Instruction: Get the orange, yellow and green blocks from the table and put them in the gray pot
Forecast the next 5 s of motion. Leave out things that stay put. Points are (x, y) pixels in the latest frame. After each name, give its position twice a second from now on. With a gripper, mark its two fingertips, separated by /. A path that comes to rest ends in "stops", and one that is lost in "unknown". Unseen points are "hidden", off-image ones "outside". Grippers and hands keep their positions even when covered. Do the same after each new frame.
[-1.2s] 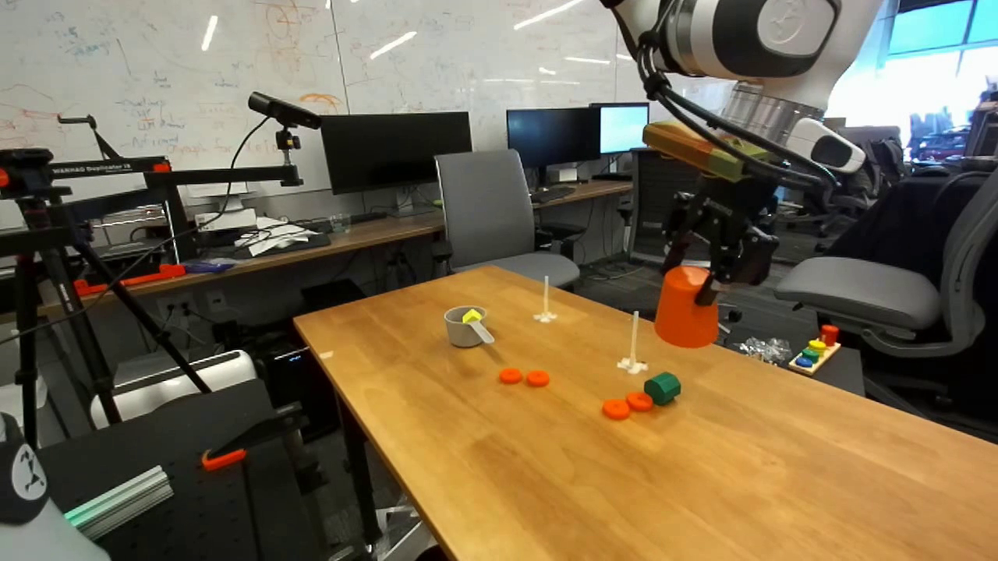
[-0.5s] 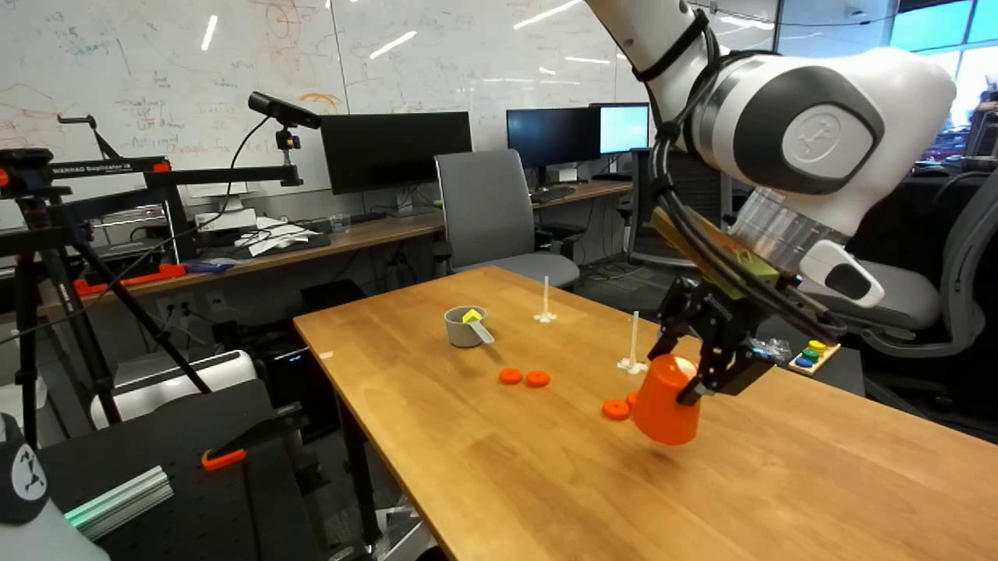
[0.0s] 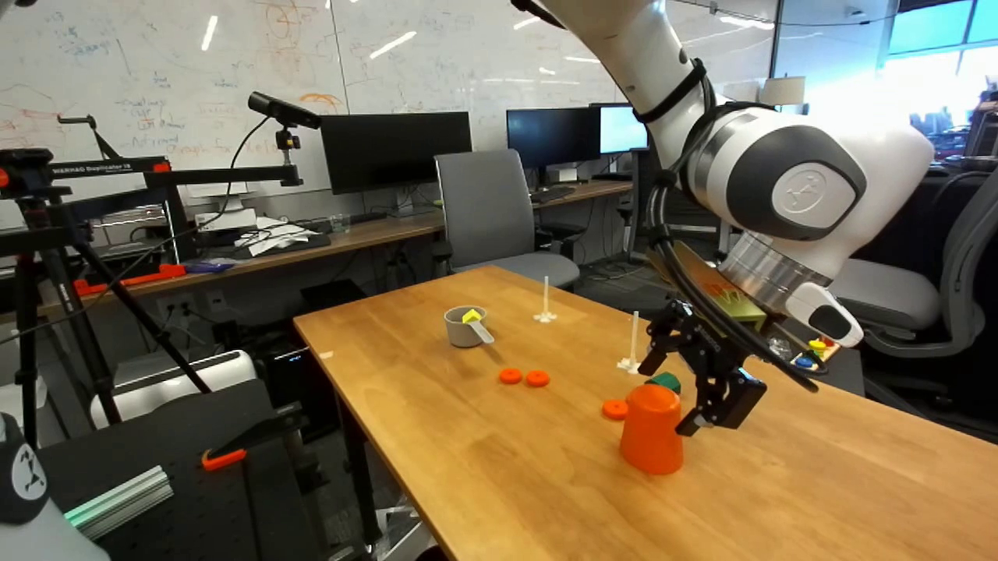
green block: (663, 388) (663, 388) (663, 388) (663, 388) (663, 388) (663, 388) (663, 388) (662, 386) (656, 357) (652, 271) (582, 242)
gripper: (681, 436)/(645, 380) (690, 374)/(648, 330) (674, 304)/(620, 286) (702, 317)/(645, 301) (707, 352)/(652, 333) (689, 378)/(641, 354) (693, 394)/(646, 367) (682, 403)/(650, 383) (671, 374)/(653, 359) (670, 280)/(653, 267) (594, 253)/(579, 243)

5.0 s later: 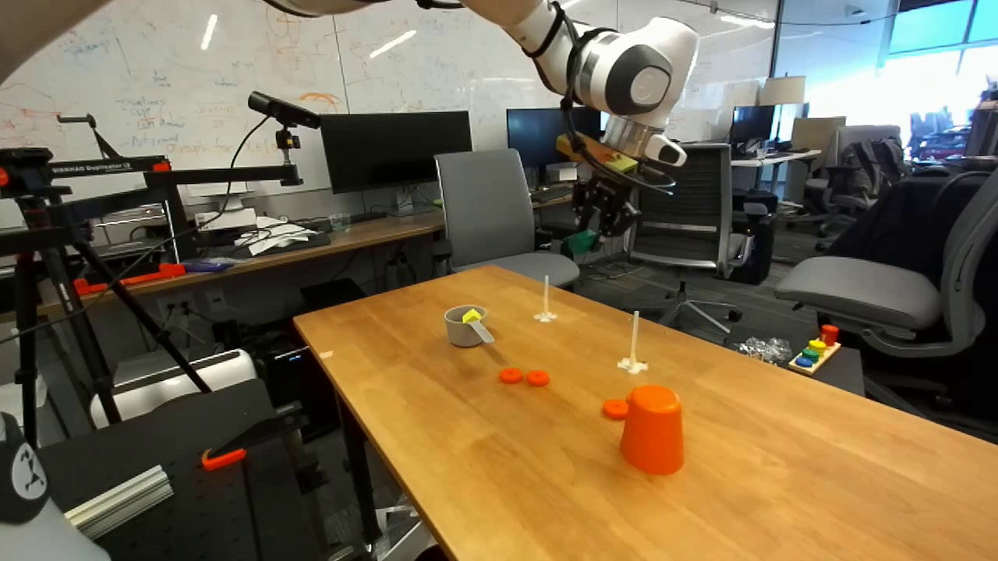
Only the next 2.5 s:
green block: (582, 242) (514, 271) (480, 295) (464, 309) stops
gripper: (594, 253)/(579, 243) (521, 282)/(507, 272) (489, 305)/(475, 296) (476, 318)/(461, 310) (478, 319)/(456, 308) (488, 319)/(454, 301)

